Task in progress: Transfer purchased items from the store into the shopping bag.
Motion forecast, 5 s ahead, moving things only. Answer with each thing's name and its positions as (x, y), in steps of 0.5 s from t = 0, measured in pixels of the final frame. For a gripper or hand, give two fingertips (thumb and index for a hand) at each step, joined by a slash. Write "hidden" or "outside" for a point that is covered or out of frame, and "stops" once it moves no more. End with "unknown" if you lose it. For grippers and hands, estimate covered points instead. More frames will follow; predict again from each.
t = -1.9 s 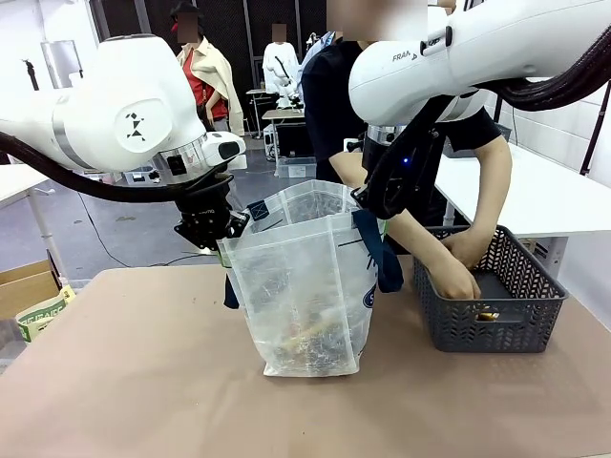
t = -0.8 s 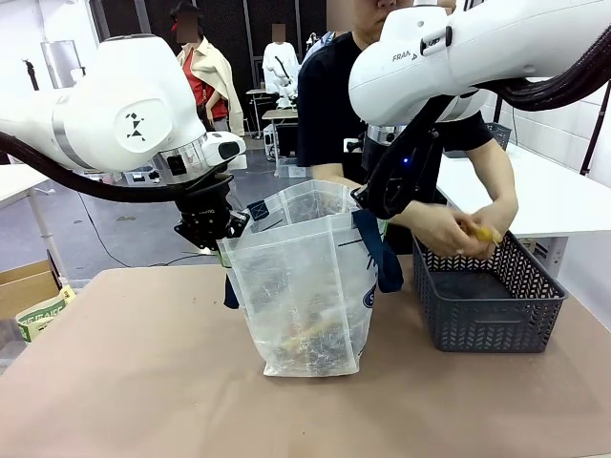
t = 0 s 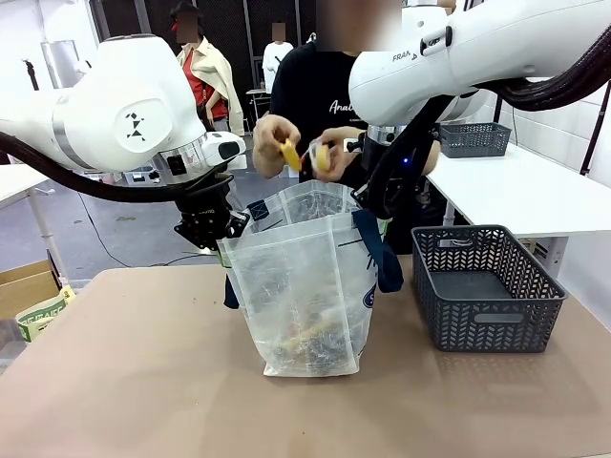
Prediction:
gray perforated plastic basket: (487, 289) (487, 289) (487, 289) (487, 289) (487, 289) (487, 289) (487, 289) (491, 256) (495, 223) (499, 190) (522, 181)
yellow toy food: (290, 155) (303, 232) (316, 309) (319, 324) (319, 324) (319, 324) (319, 324) (319, 325) (318, 326) stops
toy donut: (320, 156) (306, 245) (293, 333) (290, 351) (290, 351) (290, 351) (290, 351) (291, 352) stops
small red toy food: (303, 159) (312, 248) (321, 336) (317, 355) stops
hand on the left: (292, 144)/(284, 151) (296, 146)/(292, 153) (300, 148)/(301, 154) (290, 188)/(286, 198) outside outside outside outside outside (418, 223)/(414, 236) (484, 186)/(490, 194)
hand on the right: (318, 140)/(314, 167) (323, 129)/(315, 149) (327, 118)/(316, 131) (384, 196)/(385, 209) (429, 237)/(435, 250) (435, 236)/(443, 248) (432, 231)/(444, 244) (438, 207)/(441, 222) (443, 183)/(438, 200) (448, 159)/(434, 178) (471, 159)/(472, 168)
robot's left gripper: (230, 265)/(230, 265) (230, 265)/(230, 265) (230, 265)/(230, 265) (230, 265)/(230, 265) (230, 265)/(230, 265) (230, 265)/(230, 265) (230, 265)/(230, 265) (230, 265)/(230, 265) (234, 264)/(233, 264) (243, 262)/(242, 262) (269, 260)/(269, 260)
robot's right gripper: (378, 235)/(378, 235) (378, 235)/(378, 235) (378, 235)/(378, 235) (378, 235)/(378, 235) (378, 235)/(378, 235) (378, 235)/(378, 235) (378, 235)/(378, 235) (378, 235)/(378, 235) (372, 235)/(372, 235) (360, 235)/(360, 235) (330, 235)/(330, 235)

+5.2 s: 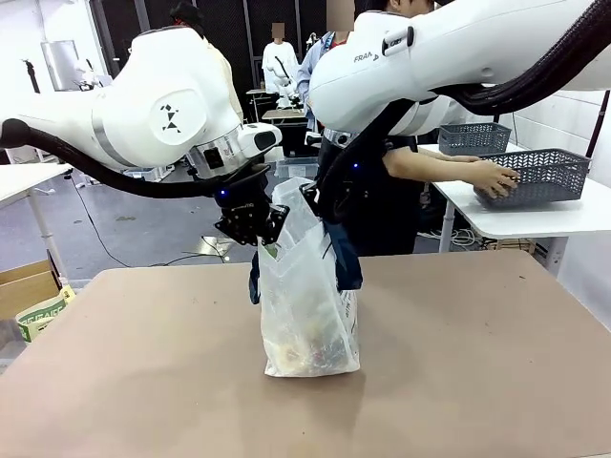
gray perforated plastic basket: (532, 177) (549, 182) stops
gray perforated plastic basket: (475, 139) (475, 139) (475, 139) (475, 139) (475, 139) (475, 139) (474, 140) (472, 141) (484, 157) (498, 161) (513, 162)
hand on the left: (511, 172)/(520, 177) (532, 175)/(545, 181) (484, 206)/(490, 215) (418, 244)/(416, 256) (402, 258)/(397, 273) (406, 257)/(401, 273) (415, 257)/(411, 271) (416, 257)/(411, 271) (412, 257)/(407, 271) (408, 257)/(403, 271) (405, 257)/(399, 271)
hand on the right: (480, 158)/(487, 164) (502, 163)/(508, 170) outside outside outside outside outside (455, 131)/(458, 139) (466, 147)/(467, 156) (480, 148)/(476, 160) (495, 145)/(486, 161)
robot's left gripper: (273, 260)/(272, 260) (274, 261)/(273, 262) (291, 260)/(290, 260) (297, 260)/(296, 260) (297, 260)/(296, 261) (299, 258)/(296, 259) (318, 248)/(294, 253) (327, 234)/(288, 247) (326, 229)/(286, 243) (329, 227)/(289, 240) (332, 228)/(291, 241)
robot's right gripper: (322, 233)/(321, 233) (321, 234)/(321, 234) (317, 239)/(316, 239) (310, 239)/(310, 239) stops

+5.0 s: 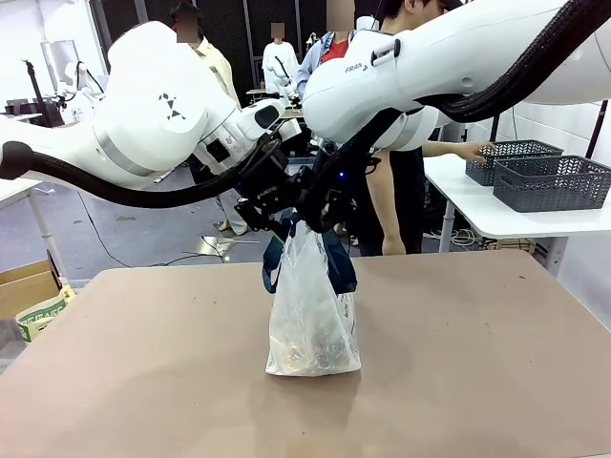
hand on the left: (405, 257)/(399, 271) (403, 257)/(397, 271) (403, 258)/(397, 272) (409, 258)/(403, 272) (415, 258)/(410, 272) (422, 260)/(416, 274) outside outside outside outside outside
robot's left gripper: (332, 228)/(291, 241) (331, 245)/(291, 257) (329, 248)/(294, 257) (322, 251)/(306, 255) (313, 253)/(311, 254) stops
robot's right gripper: (309, 239)/(309, 239) (309, 240)/(308, 240) (308, 240)/(308, 240) (308, 240)/(308, 240) (308, 241)/(307, 241) (307, 240)/(306, 240) (315, 230)/(298, 225) (346, 208)/(310, 193) (389, 204)/(350, 191) (432, 223)/(413, 232) (423, 193)/(404, 210)

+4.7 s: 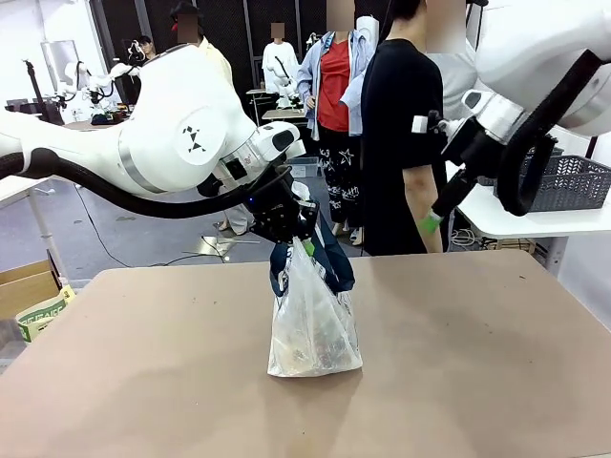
translucent shopping bag with blue handles: (312, 295) (312, 295) (312, 295) (312, 295) (291, 284) (252, 262) (213, 239) (135, 249) (78, 260) (65, 274) (71, 282)
toy donut: (296, 358) (296, 358) (296, 358) (296, 358) (263, 343) (232, 320) (201, 297) (114, 310) (58, 325) (49, 339) (52, 347)
robot's left gripper: (312, 254)/(310, 254) (312, 254)/(310, 254) (312, 254)/(310, 254) (311, 254)/(310, 254) (281, 235)/(279, 235) (255, 205)/(253, 205) (190, 190)/(189, 190) (118, 202)/(116, 201) (55, 216)/(54, 216) (37, 234)/(35, 234) (36, 252)/(35, 252)
robot's right gripper: (439, 214)/(424, 229) (412, 191)/(392, 208) stops

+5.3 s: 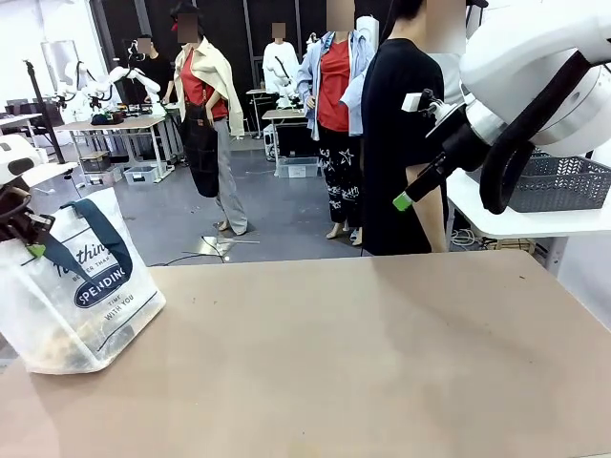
robot's left gripper: (39, 253)/(37, 253) (38, 253)/(37, 253) (47, 250)/(27, 248) (53, 247)/(9, 244) (53, 238)/(1, 233) (53, 241)/(1, 235) (53, 242)/(1, 236) (67, 219)/(25, 206) (97, 224)/(78, 206) (140, 219)/(136, 202) (154, 211)/(151, 194)

